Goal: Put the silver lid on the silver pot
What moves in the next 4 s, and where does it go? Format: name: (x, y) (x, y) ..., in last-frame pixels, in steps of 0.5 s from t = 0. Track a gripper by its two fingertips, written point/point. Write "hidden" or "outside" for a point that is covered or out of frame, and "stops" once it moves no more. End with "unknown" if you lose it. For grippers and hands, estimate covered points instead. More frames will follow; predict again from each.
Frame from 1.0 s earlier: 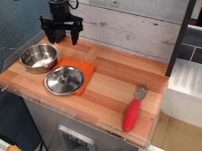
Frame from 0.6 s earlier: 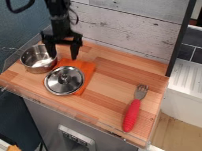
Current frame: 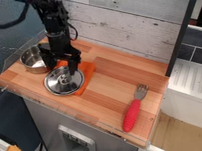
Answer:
silver lid: (64, 80) (64, 80) (63, 74) (52, 43) (43, 50) (39, 53) (39, 54) stops
black robot gripper: (52, 69)/(72, 75) (59, 79)/(72, 81) (60, 74)/(67, 75) (49, 45)/(57, 45) (40, 50)/(47, 50) (35, 54)/(43, 53) (32, 52)/(43, 52) (28, 49)/(43, 50) (24, 46)/(44, 47)

